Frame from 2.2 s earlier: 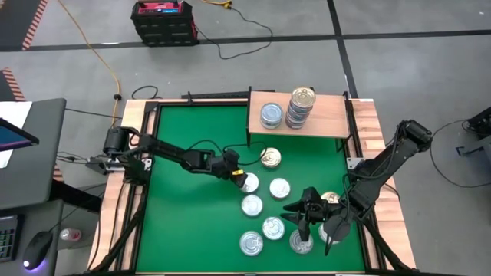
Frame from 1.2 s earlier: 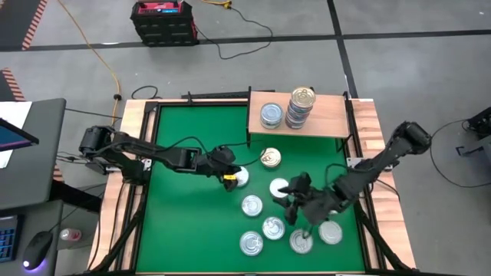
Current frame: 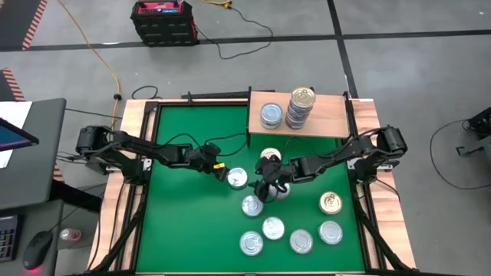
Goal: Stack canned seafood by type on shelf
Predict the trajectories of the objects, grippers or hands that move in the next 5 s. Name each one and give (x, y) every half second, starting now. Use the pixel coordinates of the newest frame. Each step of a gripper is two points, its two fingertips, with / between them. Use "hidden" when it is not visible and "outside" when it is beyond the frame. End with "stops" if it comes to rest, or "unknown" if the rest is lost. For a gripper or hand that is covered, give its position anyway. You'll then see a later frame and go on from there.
silver can with blue label: (237, 179) (237, 179) (237, 179) (237, 180) (233, 167) (224, 147) (219, 142) (217, 142) (220, 159) (225, 187) (228, 202)
robot's left gripper: (224, 167)/(228, 170) (226, 163)/(229, 165) (229, 169)/(232, 171) (229, 173)/(229, 173) (223, 168)/(223, 168) (216, 163)/(216, 163) (211, 156)/(216, 161) (203, 144)/(211, 151) (211, 132)/(217, 137) (223, 169)/(226, 175) (224, 182)/(226, 188)
robot's right gripper: (249, 184)/(255, 173) (248, 182)/(255, 171) (248, 184)/(255, 173) (250, 189)/(256, 178) (250, 194)/(256, 182) (250, 194)/(256, 182) (250, 193)/(256, 182) (250, 195)/(256, 184) (250, 196)/(256, 185) (251, 196)/(258, 185) (255, 193)/(261, 182)

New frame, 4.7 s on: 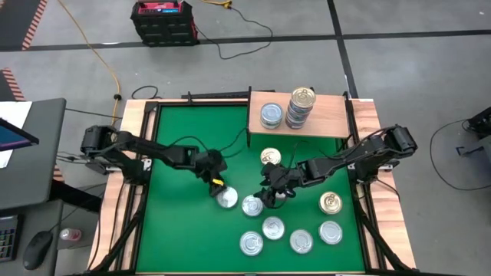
silver can with blue label: (227, 198) (228, 202) (228, 202) (228, 202) (228, 202) (225, 199) (224, 188) (224, 175) (229, 171) (235, 173) (244, 178)
robot's left gripper: (223, 182)/(225, 188) (222, 183)/(224, 188) (224, 184)/(226, 189) (232, 180)/(234, 184) (223, 188)/(224, 193) (218, 191)/(218, 191) (212, 184)/(212, 184) (210, 174)/(212, 179) (226, 164)/(233, 178) (231, 167)/(234, 173) (245, 178)/(245, 184)
robot's right gripper: (254, 195)/(260, 185) (256, 195)/(261, 184) (259, 209)/(263, 196) (259, 210)/(263, 198) (259, 210)/(263, 198) (258, 210)/(261, 198) (258, 211)/(261, 198) (258, 209)/(262, 196) (255, 203)/(259, 191) (257, 204)/(262, 192) (265, 193)/(267, 180)

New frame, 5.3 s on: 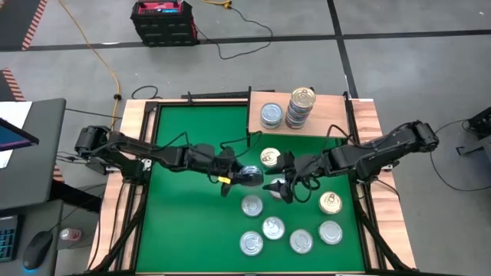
silver can with blue label: (252, 176) (255, 175) (255, 176) (267, 174) (301, 162) (324, 140) (329, 123) (329, 119) stops
robot's left gripper: (252, 173)/(252, 179) (256, 171)/(256, 178) (256, 174)/(255, 181) (255, 165)/(255, 179) (249, 159)/(250, 174) (252, 168)/(253, 184) stops
robot's right gripper: (264, 189)/(266, 175) (260, 184)/(262, 170) (257, 178)/(258, 170) (266, 178)/(268, 171) (304, 158)/(307, 154) (326, 137)/(332, 137) (329, 119)/(336, 120) (322, 110)/(331, 113) (324, 113)/(333, 116) (325, 115)/(330, 117) (322, 109)/(327, 112)

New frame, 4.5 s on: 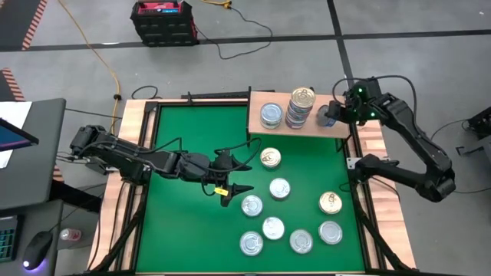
robot's left gripper: (252, 169)/(254, 187) (252, 169)/(254, 187) (252, 170)/(254, 188) (252, 171)/(253, 189) (253, 170)/(254, 188) (253, 169)/(253, 188) (253, 170)/(253, 189) (246, 178)/(247, 195) (248, 200)/(251, 212) (237, 192)/(243, 202) (243, 192)/(249, 200)
robot's right gripper: (325, 115)/(330, 117) (322, 109)/(327, 112) (317, 114)/(327, 119) (324, 118)/(329, 120) (322, 114)/(326, 119) (320, 111)/(327, 118) (324, 114)/(333, 121) (330, 135)/(338, 134) (329, 143)/(334, 138) (299, 165)/(303, 153) (279, 190)/(282, 177)

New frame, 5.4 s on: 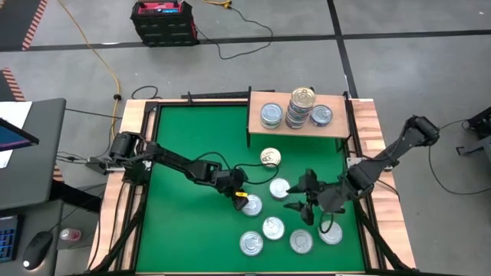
silver can with pale blue label: (252, 205) (250, 202) (246, 192) (242, 177) (245, 172) (249, 168) (253, 167) (257, 183) (259, 196) (261, 196) (264, 194)
robot's left gripper: (243, 197)/(245, 199) (243, 193)/(243, 193) (235, 188)/(235, 188) (227, 177)/(227, 177) (234, 170)/(240, 179) (241, 163)/(249, 175) (251, 165)/(255, 171) (254, 187)/(254, 193) (252, 195)/(251, 202) (256, 192)/(255, 199) (260, 190)/(258, 198)
robot's right gripper: (285, 207)/(287, 193) (288, 212)/(290, 199) (279, 218)/(283, 205) (274, 217)/(279, 206) (271, 213)/(276, 202) (269, 213)/(274, 203) (269, 213)/(274, 202) (274, 212)/(279, 200) (271, 203)/(274, 186) (265, 201)/(267, 184) (266, 199)/(267, 190)

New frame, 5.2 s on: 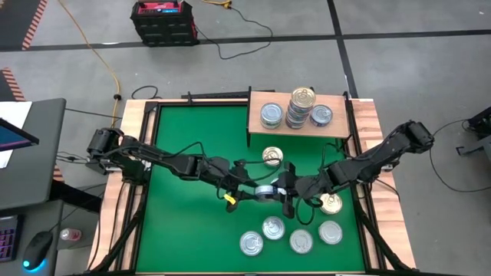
silver can with pale blue label: (265, 193) (290, 176) (314, 147) (321, 126) (323, 112) stops
robot's left gripper: (260, 187)/(258, 195) (253, 163)/(257, 180) (258, 179)/(258, 195) (256, 189)/(256, 204) (259, 193)/(257, 209) (258, 192)/(257, 208) (258, 188)/(258, 205) (258, 189)/(258, 205) (258, 188)/(259, 204) (259, 185)/(259, 201) (251, 182)/(256, 194)
robot's right gripper: (267, 199)/(267, 191) (290, 180)/(293, 173) (313, 145)/(318, 141) (324, 119)/(330, 119) (323, 106)/(329, 108) (320, 102)/(325, 104) (322, 104)/(326, 107) (320, 107)/(324, 110) (321, 110)/(328, 114) (329, 116)/(337, 119) (328, 125)/(336, 124)

